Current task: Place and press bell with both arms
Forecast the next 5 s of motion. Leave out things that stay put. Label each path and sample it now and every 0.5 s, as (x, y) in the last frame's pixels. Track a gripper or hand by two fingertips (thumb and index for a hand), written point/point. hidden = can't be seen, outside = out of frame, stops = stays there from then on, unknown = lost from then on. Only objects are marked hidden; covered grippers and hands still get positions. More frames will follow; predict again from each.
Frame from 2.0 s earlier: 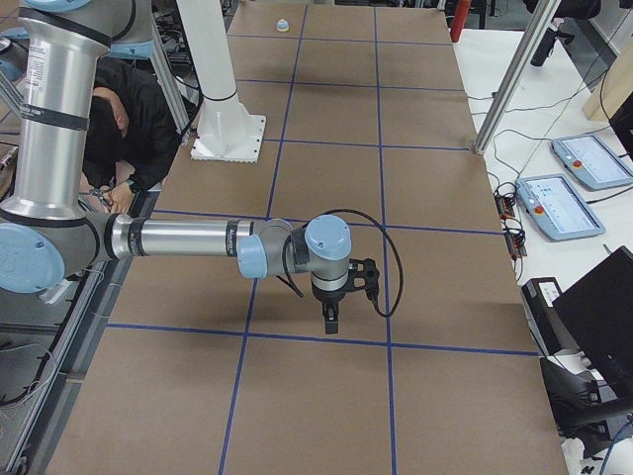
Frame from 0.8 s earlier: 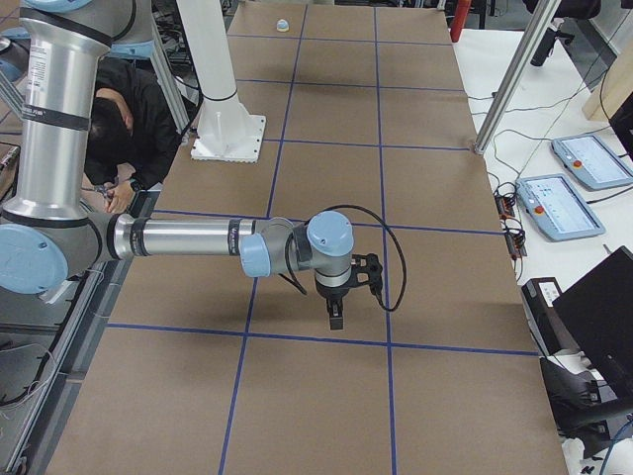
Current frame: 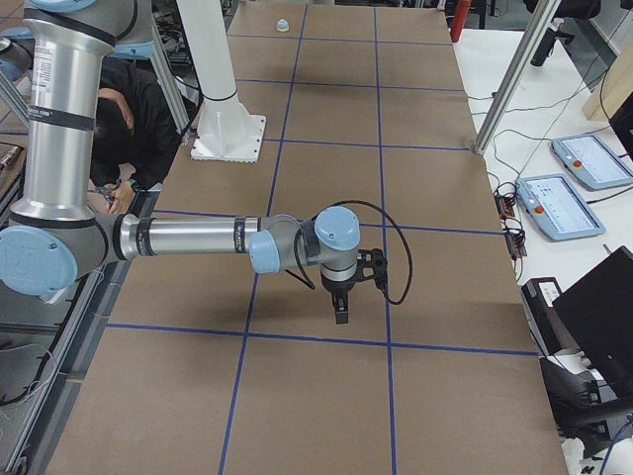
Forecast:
robot's left gripper: outside/(340, 3) (333, 9)/(327, 16) (307, 13)/(302, 20) (296, 17)/(292, 24) (290, 19)/(286, 27) (285, 22)/(281, 29) (281, 25)/(276, 32) stops
robot's right gripper: (337, 285)/(341, 318) (344, 277)/(348, 309) (344, 276)/(348, 308) (344, 275)/(349, 307) (345, 275)/(350, 306) (345, 274)/(350, 306) (345, 275)/(350, 306) (345, 275)/(350, 306) (345, 274)/(350, 305) (346, 273)/(351, 304) (349, 270)/(354, 301)

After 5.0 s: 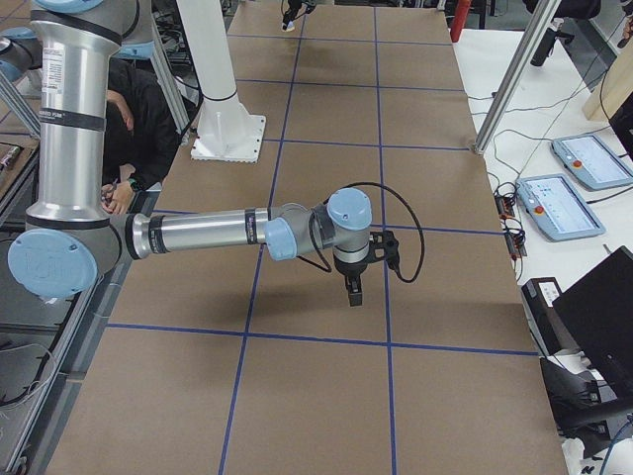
small blue and white bell: (288, 26) (313, 33) (337, 39) (360, 49) (359, 91) (359, 127) (357, 136) hidden hidden hidden (362, 141)
robot's left gripper: (282, 29)/(277, 33) (304, 31)/(300, 36) (332, 40)/(329, 45) (354, 51)/(353, 57) (358, 92)/(359, 101) (351, 130)/(352, 141) (350, 136)/(351, 146) (354, 131)/(354, 144) (366, 111)/(366, 125) (368, 67)/(365, 78) (366, 25)/(359, 36)
robot's right gripper: (349, 270)/(354, 301) (349, 269)/(355, 300) (349, 270)/(354, 301) (351, 269)/(355, 300) (352, 268)/(356, 299) (352, 267)/(357, 298) (352, 267)/(357, 298) (352, 264)/(357, 295) (364, 239)/(372, 269) (378, 198)/(386, 225) (380, 159)/(387, 183)

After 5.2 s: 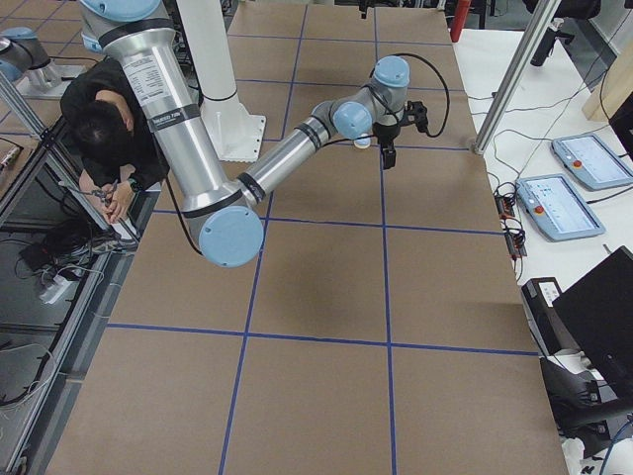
hand on the left: (97, 190)/(95, 201) (97, 190)/(95, 201) (97, 190)/(95, 201) (97, 190)/(95, 201) (98, 190)/(94, 201) (96, 192)/(91, 202) (92, 196)/(86, 204) (89, 158)/(82, 158) (92, 158)/(85, 158) (100, 192)/(93, 199) (101, 193)/(95, 201)
robot's left gripper: (365, 12)/(358, 22) outside outside stops
robot's right gripper: (380, 143)/(386, 166) (368, 116)/(372, 135) (362, 112)/(365, 127) (363, 122)/(365, 129) (361, 132)/(361, 132) (361, 133)/(361, 133) (361, 134)/(361, 134) (361, 136)/(361, 136) (364, 131)/(364, 131) (379, 122)/(381, 133) (397, 139)/(401, 157)

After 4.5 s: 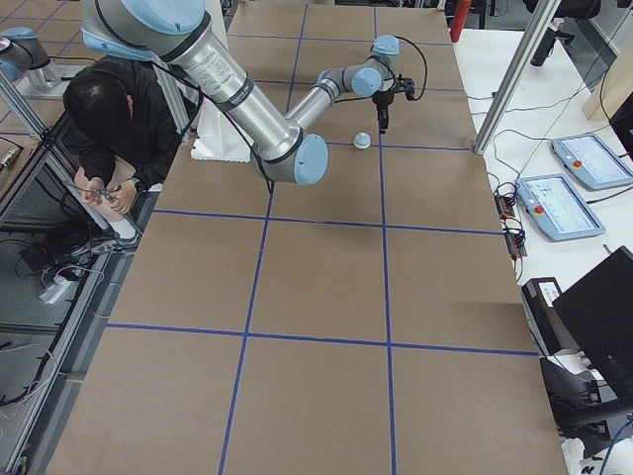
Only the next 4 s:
robot's right gripper: (379, 122)/(382, 134) (398, 140)/(402, 159) (421, 186)/(431, 209) (410, 254)/(423, 284) (380, 295)/(386, 330) (364, 294)/(367, 329) (363, 292)/(366, 327) stops

